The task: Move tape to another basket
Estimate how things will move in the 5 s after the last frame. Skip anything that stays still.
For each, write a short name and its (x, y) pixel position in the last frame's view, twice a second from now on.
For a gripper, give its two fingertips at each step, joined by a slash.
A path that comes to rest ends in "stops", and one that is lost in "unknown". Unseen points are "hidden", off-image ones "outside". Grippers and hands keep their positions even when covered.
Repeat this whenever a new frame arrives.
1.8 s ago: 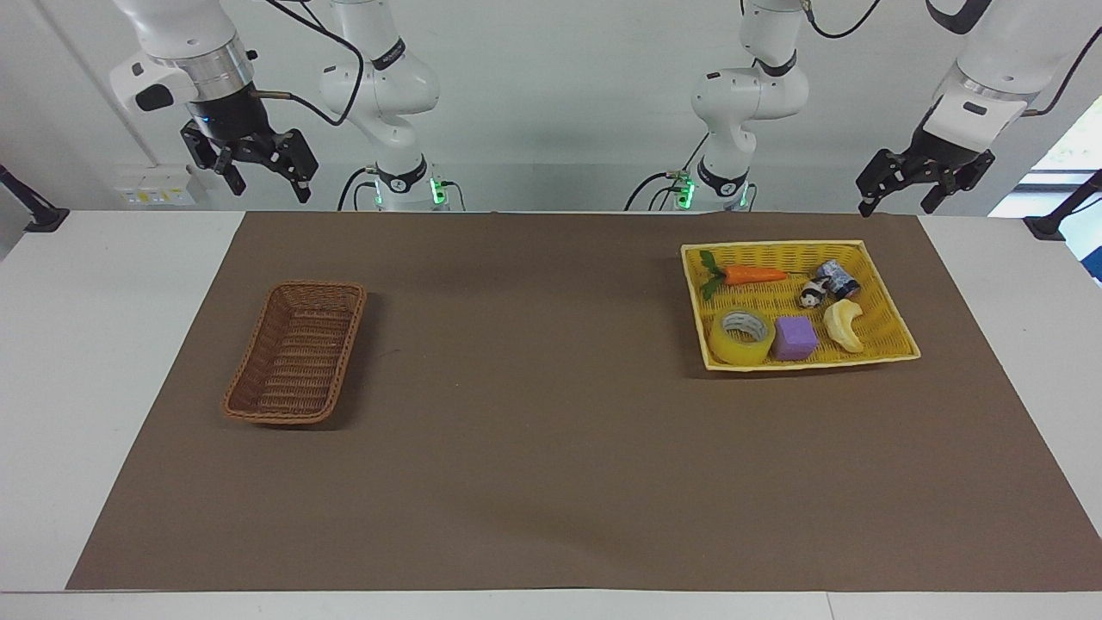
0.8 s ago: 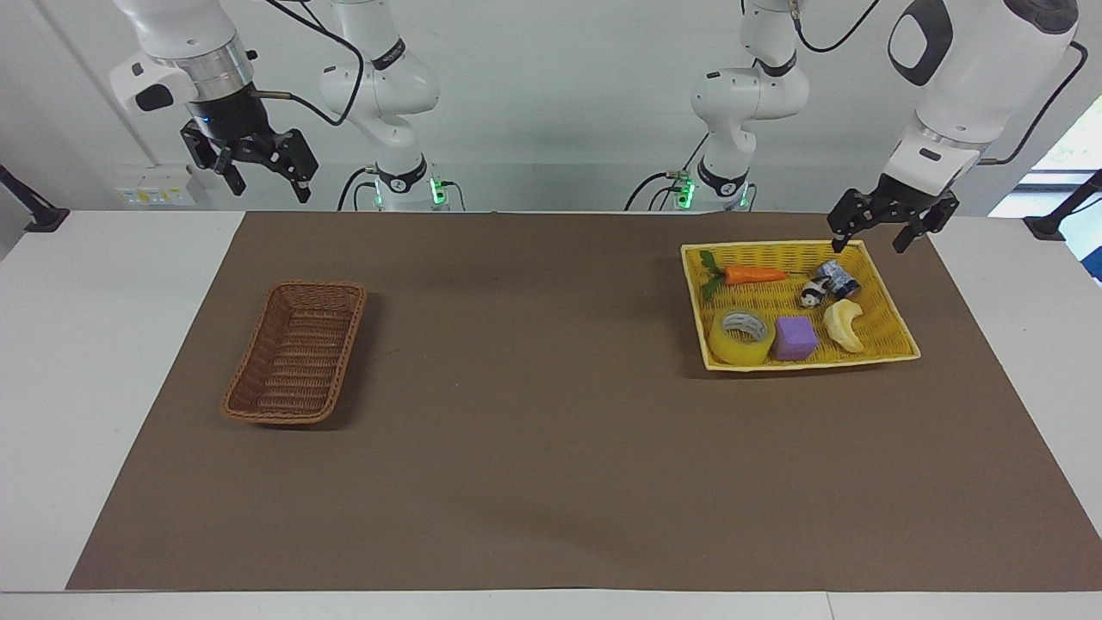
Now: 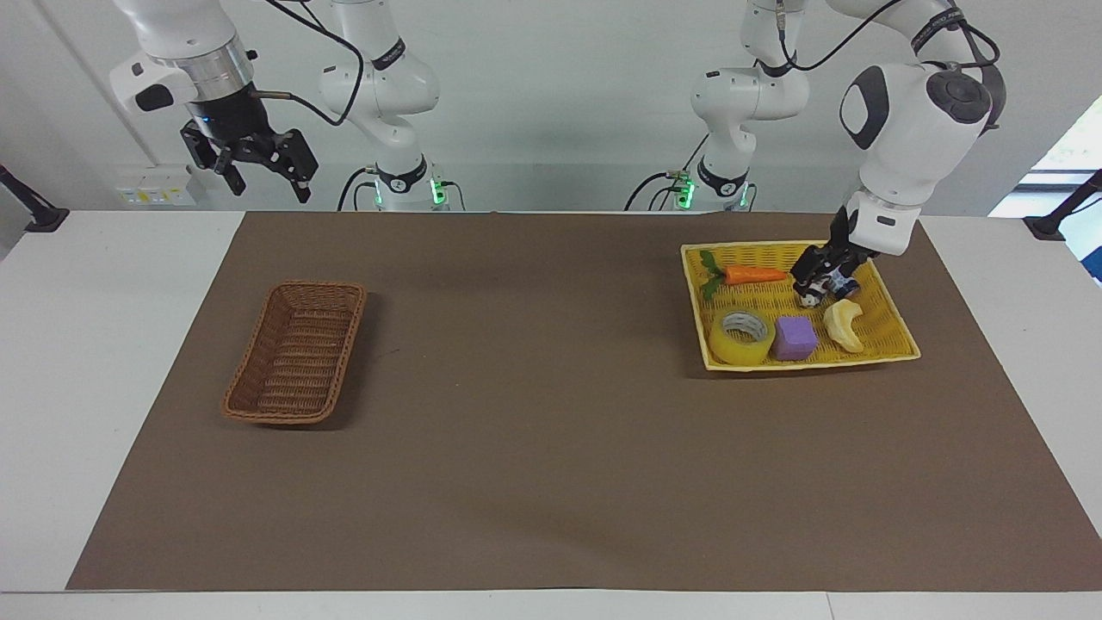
yellow tape roll: (742, 336) (742, 336) (742, 336) (742, 336) (742, 336) (740, 338) (740, 342) (743, 343) (753, 333) (747, 317) (709, 307)
robot's left gripper: (800, 292)/(842, 276) (783, 321)/(819, 303) (753, 334)/(785, 315) (753, 336)/(783, 318) (750, 340)/(777, 323) (742, 337)/(763, 314) (742, 337)/(756, 318) (748, 333)/(754, 327) (766, 323)/(772, 317) (764, 311)/(773, 306) (734, 309)/(744, 308)

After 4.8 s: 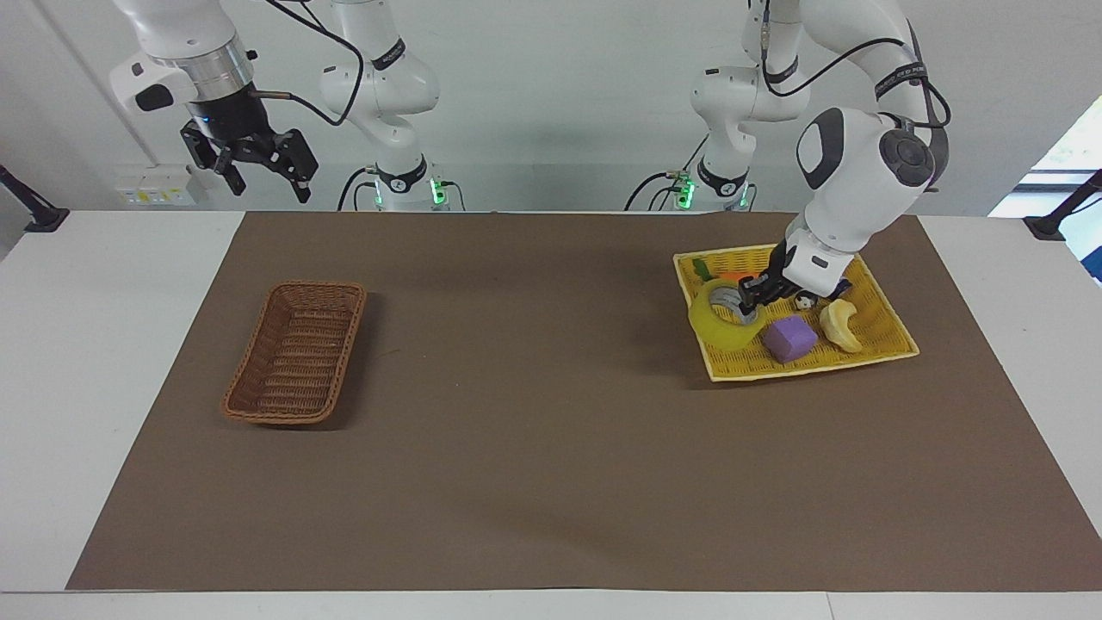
yellow tape roll: (727, 313) (679, 296) (624, 250) (610, 206) (603, 198) (603, 198) (603, 198) (603, 198) (603, 198) (593, 193) (578, 189)
robot's left gripper: (745, 312)/(755, 310) (700, 300)/(709, 301) (643, 259)/(653, 262) (628, 217)/(637, 223) (621, 211)/(631, 217) (621, 211)/(631, 217) (621, 210)/(631, 217) (621, 210)/(630, 217) (621, 210)/(630, 217) (610, 204)/(620, 211) (604, 202)/(614, 209)
robot's right gripper: (243, 191)/(304, 198) (243, 191)/(304, 198) (243, 191)/(304, 198) (243, 191)/(304, 198) (243, 191)/(304, 198) (252, 188)/(313, 193) (298, 227)/(355, 225) (374, 230)/(423, 214) (448, 206)/(489, 175) (524, 194)/(569, 159) (527, 199)/(573, 164)

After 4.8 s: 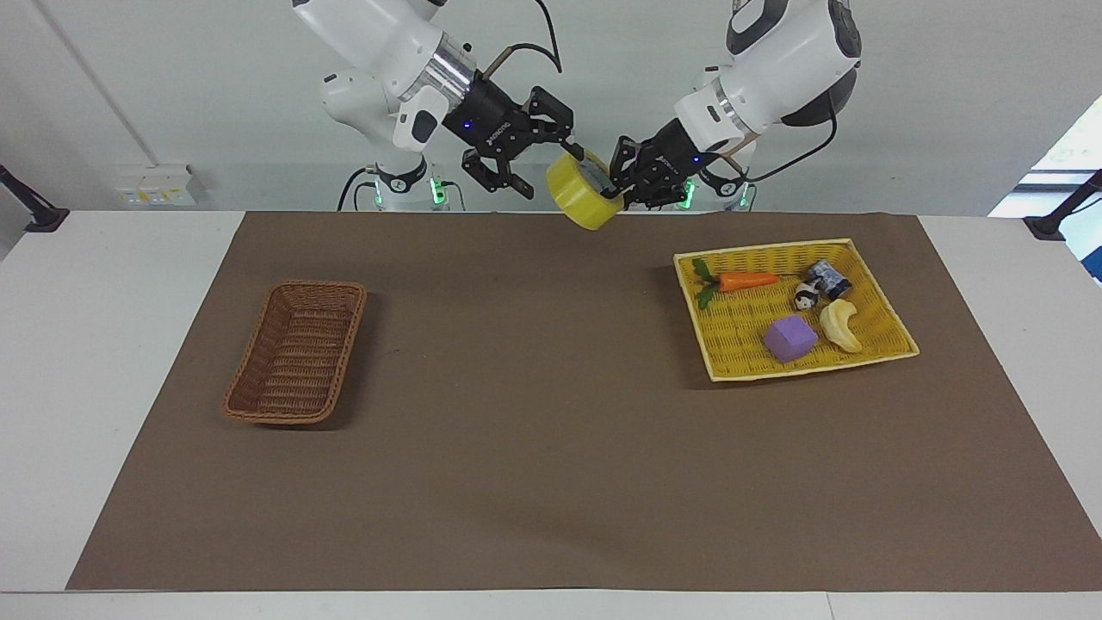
yellow tape roll: (584, 189) (569, 187) (561, 188) (548, 193) (501, 211) (404, 262) (317, 308) (287, 335) (280, 347) (286, 353) (293, 355)
robot's left gripper: (603, 201)/(613, 208) (594, 203)/(603, 210) (582, 201)/(592, 208) (578, 198)/(592, 208) (577, 178)/(618, 209) (630, 202)/(674, 222) (728, 238)/(777, 241) (786, 230)/(839, 226) (829, 235)/(879, 228) stops
robot's right gripper: (534, 194)/(581, 158) (526, 196)/(571, 161) (536, 192)/(575, 163) (546, 191)/(566, 178) (524, 207)/(524, 207) (431, 258)/(431, 258) (332, 306)/(332, 306) (301, 331)/(301, 331) (301, 340)/(301, 340) (305, 345)/(305, 345) (311, 347)/(311, 347)

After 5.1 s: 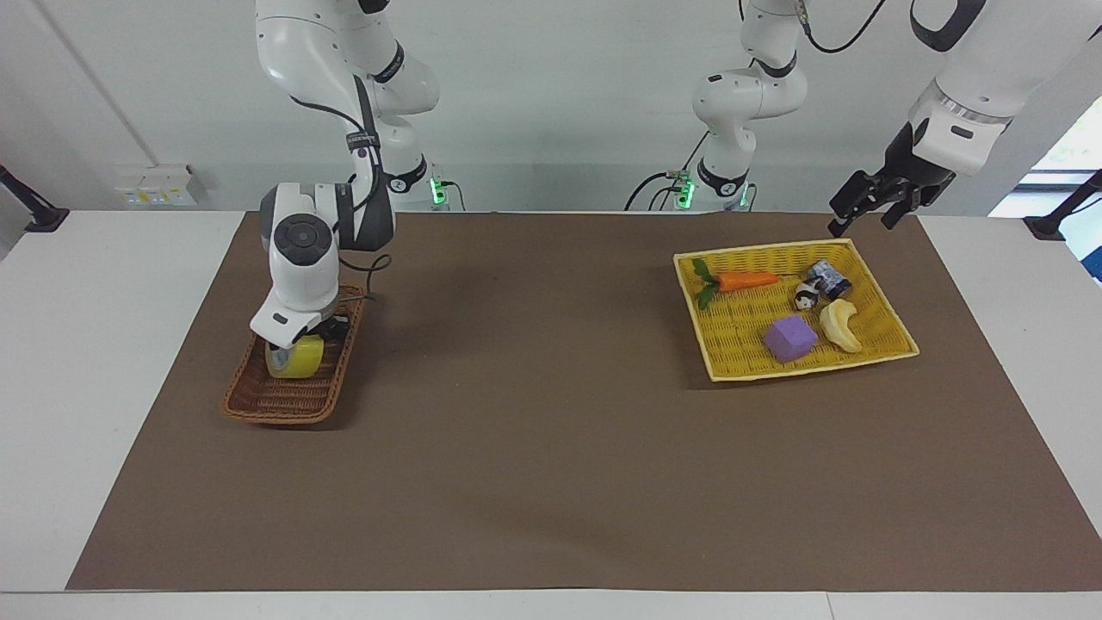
robot's right gripper: (307, 348)/(314, 347) (289, 326)/(338, 322) (290, 282)/(347, 287) (268, 227)/(330, 234) (270, 185)/(333, 188) (276, 186)/(339, 187) (278, 190)/(340, 191) (270, 190)/(333, 191) (265, 189)/(328, 190) stops

